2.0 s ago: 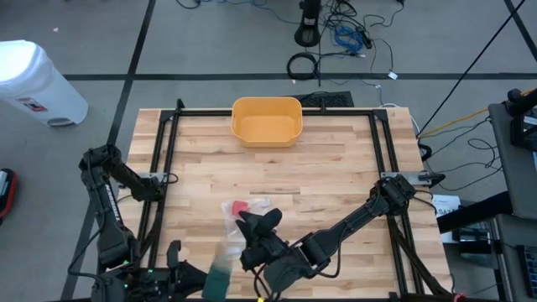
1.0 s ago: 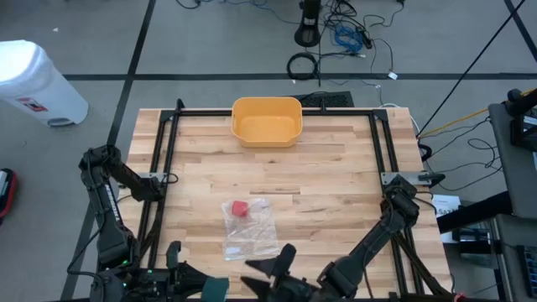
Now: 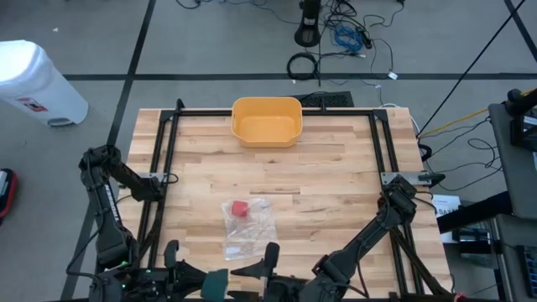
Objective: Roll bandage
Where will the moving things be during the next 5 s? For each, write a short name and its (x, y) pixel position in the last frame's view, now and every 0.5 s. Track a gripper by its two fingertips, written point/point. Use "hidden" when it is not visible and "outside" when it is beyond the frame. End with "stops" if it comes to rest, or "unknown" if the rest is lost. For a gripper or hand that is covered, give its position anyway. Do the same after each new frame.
robot's left gripper: (214, 279)/(214, 282) (214, 279)/(214, 282) (218, 270)/(218, 273) (218, 269)/(218, 274) (212, 270)/(213, 285) (200, 271)/(202, 286) (211, 270)/(212, 285) (214, 278)/(213, 293) (220, 269)/(220, 285) (220, 265)/(221, 281) (220, 265)/(221, 279)
robot's right gripper: (227, 290)/(230, 272) (223, 287)/(225, 269) (224, 277)/(225, 266) (224, 274)/(225, 270) (224, 274)/(225, 271) (224, 274)/(225, 271) (226, 279)/(226, 276) (226, 280)/(227, 277) (227, 276)/(227, 273) (227, 275)/(228, 272) (228, 271)/(229, 268)

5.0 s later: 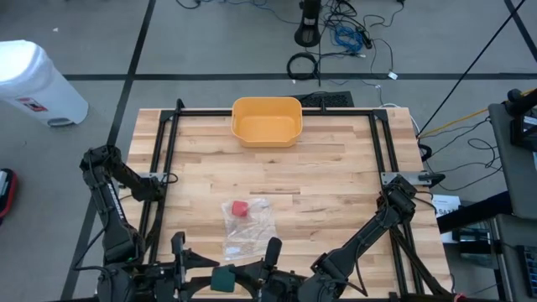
robot's right gripper: (228, 271)/(229, 268) (228, 271)/(229, 268) (228, 271)/(229, 268) (228, 271)/(229, 268) (228, 271)/(229, 268) (229, 272)/(229, 269) (233, 277)/(234, 270) (231, 279)/(233, 271) stops

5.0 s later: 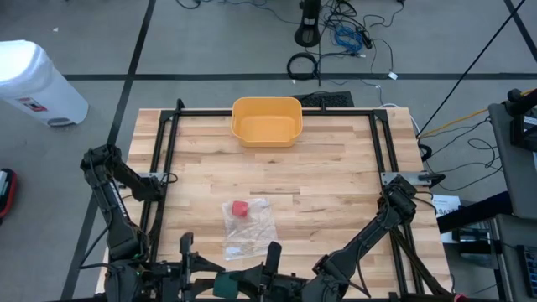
green bandage roll: (226, 285) (225, 286) (226, 285) (226, 286) (227, 283) (227, 281) (227, 279) (227, 275) (225, 269) stops
robot's left gripper: (227, 270)/(226, 281) (227, 275)/(226, 278) (227, 277)/(226, 281) (227, 277)/(226, 281) (227, 273)/(227, 277) (226, 271)/(226, 275) (226, 268)/(226, 272) (226, 265)/(226, 268) (224, 259)/(225, 263) stops
robot's right gripper: (228, 279)/(229, 275) (228, 279)/(229, 275) (229, 283)/(230, 273) (237, 290)/(240, 276) (258, 298)/(262, 284) (260, 284)/(262, 273) (258, 271)/(253, 272) (254, 264)/(248, 270) (244, 269)/(239, 277) (238, 264)/(232, 272) (235, 259)/(228, 268)

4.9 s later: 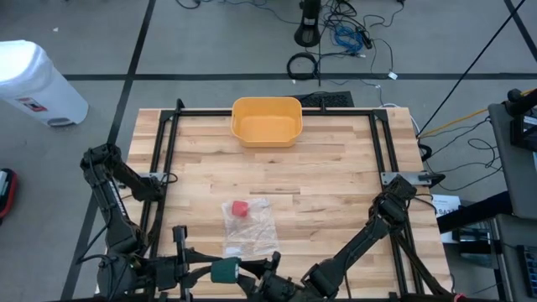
green bandage roll: (225, 271) (224, 270) (224, 270) (224, 270) (225, 270) (228, 270) (231, 270) (235, 269) stops
robot's left gripper: (223, 260)/(224, 264) (223, 261)/(224, 264) (223, 261)/(224, 265) (223, 260)/(224, 264) (224, 260)/(224, 264) (225, 258)/(226, 262) (231, 252)/(232, 256) (232, 252)/(233, 256) (235, 253)/(236, 256) (236, 258)/(236, 261) (236, 258)/(236, 261)
robot's right gripper: (236, 262)/(230, 271) (235, 251)/(228, 258) (234, 256)/(228, 264) (231, 259)/(227, 264) (229, 264)/(229, 264) (234, 280)/(234, 280) (235, 298)/(235, 298) (234, 297)/(234, 297) (234, 293)/(234, 293) (228, 286)/(228, 286) (229, 279)/(229, 278)

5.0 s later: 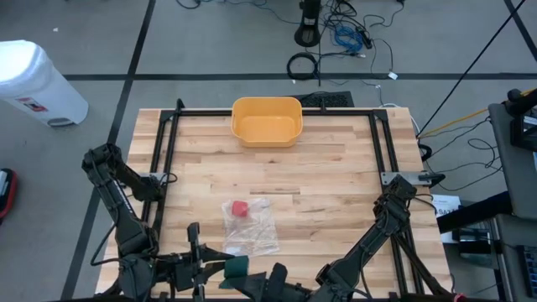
green bandage roll: (236, 270) (235, 272) (235, 273) (233, 277) (232, 280) stops
robot's left gripper: (236, 258)/(236, 261) (235, 262)/(235, 266) (234, 264)/(234, 267) (231, 267)/(231, 271) stops
robot's right gripper: (229, 279)/(229, 278) (232, 267)/(232, 267) (235, 259)/(235, 259) (235, 258)/(236, 257) (235, 252)/(237, 247) (258, 300)/(258, 298) (254, 290)/(249, 295) (249, 290)/(243, 298) (242, 292)/(236, 300) (238, 294)/outside (233, 300)/(233, 300)

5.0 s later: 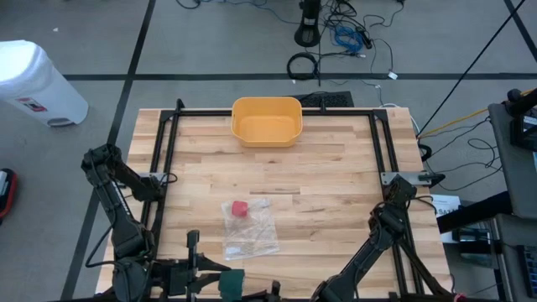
green bandage roll: (232, 283) (233, 281) (234, 277) (236, 270) (237, 269) (233, 273) (232, 277) (231, 280) (229, 285) (228, 290) (227, 291)
robot's left gripper: (231, 271)/(231, 275) (231, 268)/(231, 272) (234, 264)/(234, 268) (235, 261)/(236, 265) (235, 261)/(235, 264) (231, 266)/(231, 270) (231, 267)/(231, 271) (230, 271)/(230, 275) (229, 271)/(229, 275) (228, 281)/(228, 285) (228, 281)/(228, 286)
robot's right gripper: (233, 300)/(233, 300) outside (231, 296)/(231, 296) (231, 268)/(231, 268) (234, 268)/(234, 268) (238, 267)/(238, 267) (232, 262)/(232, 262) (228, 249)/(228, 248) (240, 271)/(241, 270) (255, 297)/(257, 294) (248, 291)/(250, 286)

